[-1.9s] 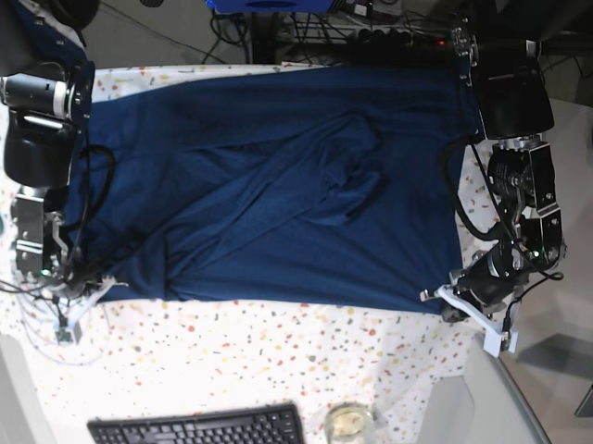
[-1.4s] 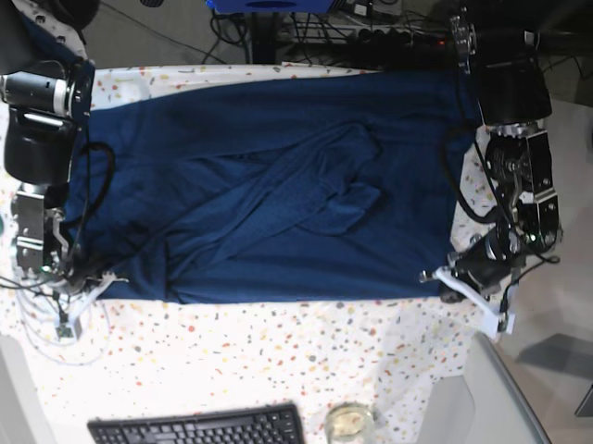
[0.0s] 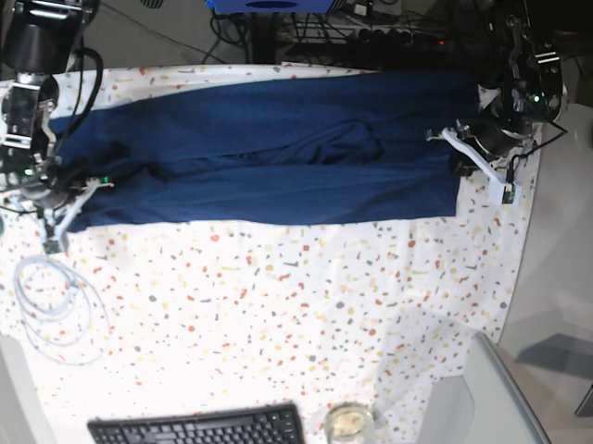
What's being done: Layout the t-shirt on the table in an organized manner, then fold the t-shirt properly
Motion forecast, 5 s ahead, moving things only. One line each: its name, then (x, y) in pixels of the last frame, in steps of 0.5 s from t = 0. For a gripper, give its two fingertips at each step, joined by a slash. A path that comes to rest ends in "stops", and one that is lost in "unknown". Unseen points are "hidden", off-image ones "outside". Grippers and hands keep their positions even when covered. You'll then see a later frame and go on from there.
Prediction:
robot's left gripper: (462, 173)/(461, 173) (457, 151)/(456, 151) (457, 148)/(456, 148) (459, 146)/(458, 146) (459, 147)/(458, 147) (459, 146)/(458, 146) (459, 146)/(458, 146) (460, 145)/(459, 145) (459, 145)/(458, 145) (460, 134)/(459, 134) (460, 130)/(459, 130)
robot's right gripper: (76, 217)/(74, 217) (78, 206)/(76, 206) (70, 240)/(48, 239) (58, 194)/(57, 194) (38, 221)/(38, 221) (98, 207)/(98, 207) (87, 187)/(87, 187) (117, 206)/(117, 206) (122, 161)/(121, 161) (97, 201)/(97, 201) (76, 231)/(73, 231)

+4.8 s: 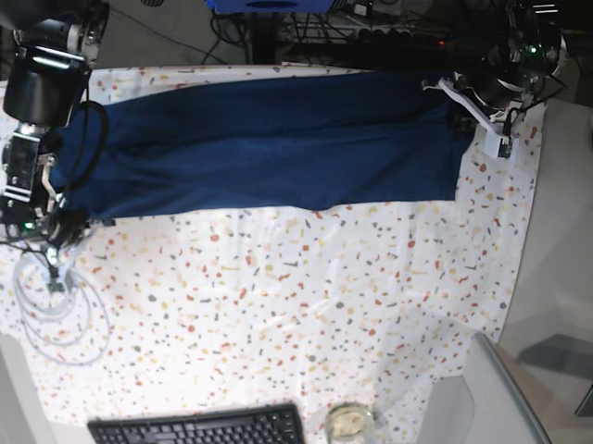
robot's left gripper: (460, 127)/(458, 127) (461, 125)/(460, 124) (484, 125)/(483, 125) (468, 122)/(467, 122) (498, 124)/(454, 119) (518, 129)/(473, 125) (511, 120)/(474, 123) (468, 138)/(432, 139) (430, 140)/(393, 137) (418, 135)/(401, 134) (416, 166)/(412, 165)
robot's right gripper: (81, 244)/(78, 244) (60, 228)/(58, 228) (61, 228)/(59, 228) (65, 229)/(63, 229) (48, 254)/(45, 254) (64, 230)/(62, 230) (110, 214)/(107, 215) stops

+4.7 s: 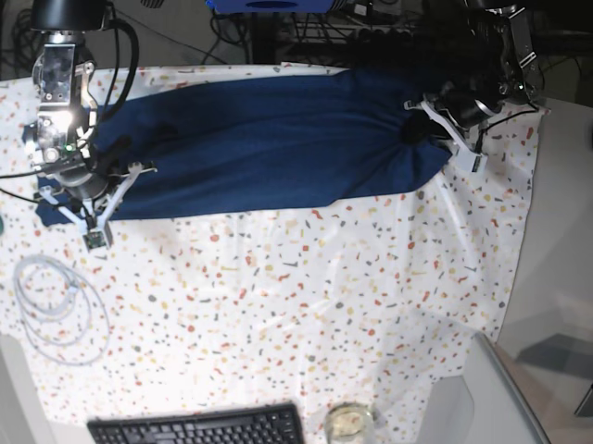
navy blue t-shirt: (253, 143) (247, 156) (246, 155) (205, 155) (184, 156) (176, 156) stops
robot's left gripper: (410, 138)/(406, 138) (424, 177)/(419, 175) (408, 177)/(403, 176) (304, 180)/(299, 179) (244, 184)/(239, 183) (216, 185)/(211, 183) (200, 183)/(195, 182) (198, 180)/(193, 179) (202, 178)/(171, 169) (175, 183)/(143, 168) (117, 186)/(87, 164)
robot's right gripper: (113, 213)/(110, 213) (111, 204)/(109, 204) (97, 186)/(94, 186) (92, 199)/(89, 199) (92, 196)/(89, 196) (92, 197)/(89, 197) (92, 199)/(89, 199) (92, 199)/(89, 199) (92, 199)/(89, 199) (73, 199)/(71, 199) (29, 202)/(27, 201)

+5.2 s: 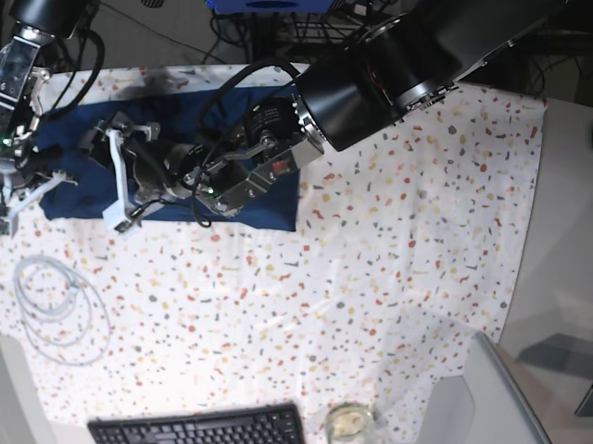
robot's left gripper: (118, 172)/(89, 151) (277, 256)/(259, 255) (498, 153)/(498, 153) (496, 144)/(496, 144) (496, 144)/(496, 144) (498, 137)/(498, 137) stops
robot's right gripper: (28, 201)/(26, 200) (63, 216)/(61, 216) (220, 139)/(179, 167) (231, 130)/(207, 149) (169, 137)/(168, 138) (125, 124)/(125, 124) (119, 120)/(90, 133) (136, 220)/(105, 229) (147, 215)/(116, 223) (127, 237)/(124, 237) (140, 219)/(99, 229)

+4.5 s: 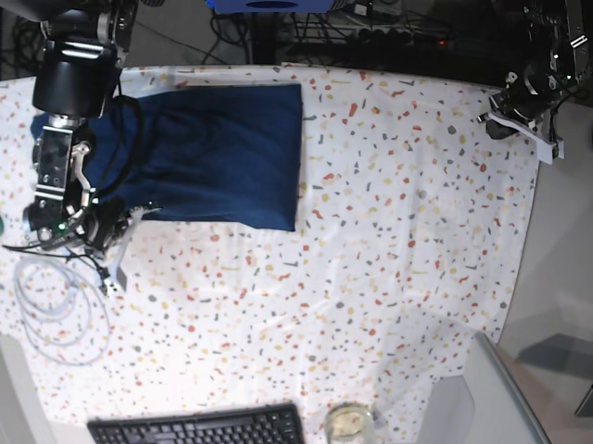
robot's left gripper: (499, 136)/(499, 136) (499, 138)/(499, 138) (502, 127)/(501, 127) (502, 130)/(502, 130) (502, 129)/(502, 129) (502, 129)/(502, 129) (502, 129)/(502, 129) (502, 129)/(502, 129) (492, 146)/(492, 146) (417, 163)/(417, 163) (413, 164)/(413, 164)
robot's right gripper: (127, 237)/(124, 237) (140, 219)/(99, 229) (136, 211)/(128, 213) (130, 227)/(130, 227) (149, 215)/(108, 217) (132, 216)/(130, 216) (129, 229)/(128, 229) (132, 233)/(130, 233) (93, 218)/(67, 220) (114, 165)/(112, 166) (134, 180)/(132, 181)

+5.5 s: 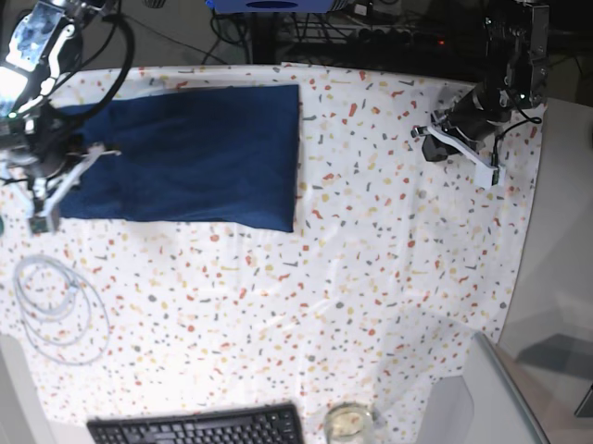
navy blue t-shirt: (172, 156) (172, 156) (172, 156) (172, 156) (168, 156) (179, 155) (196, 157) (220, 158) (227, 158) stops
robot's left gripper: (433, 159)/(432, 159) (412, 158)/(412, 158) (380, 172)/(380, 172) (325, 169)/(325, 169) (284, 170)/(283, 170) (283, 172)/(283, 172) (282, 171)/(282, 171) (283, 170)/(283, 170) (341, 161)/(341, 161) (462, 129)/(462, 129) (495, 129)/(495, 129)
robot's right gripper: (79, 186)/(76, 186) (38, 175)/(1, 156) (63, 199)/(31, 183) (84, 181)/(50, 168) (105, 175)/(69, 165) (104, 169)/(101, 168) (133, 180)/(129, 181) (190, 195)/(185, 195) (213, 185)/(208, 185) (251, 182)/(215, 188) (316, 150)/(280, 164)

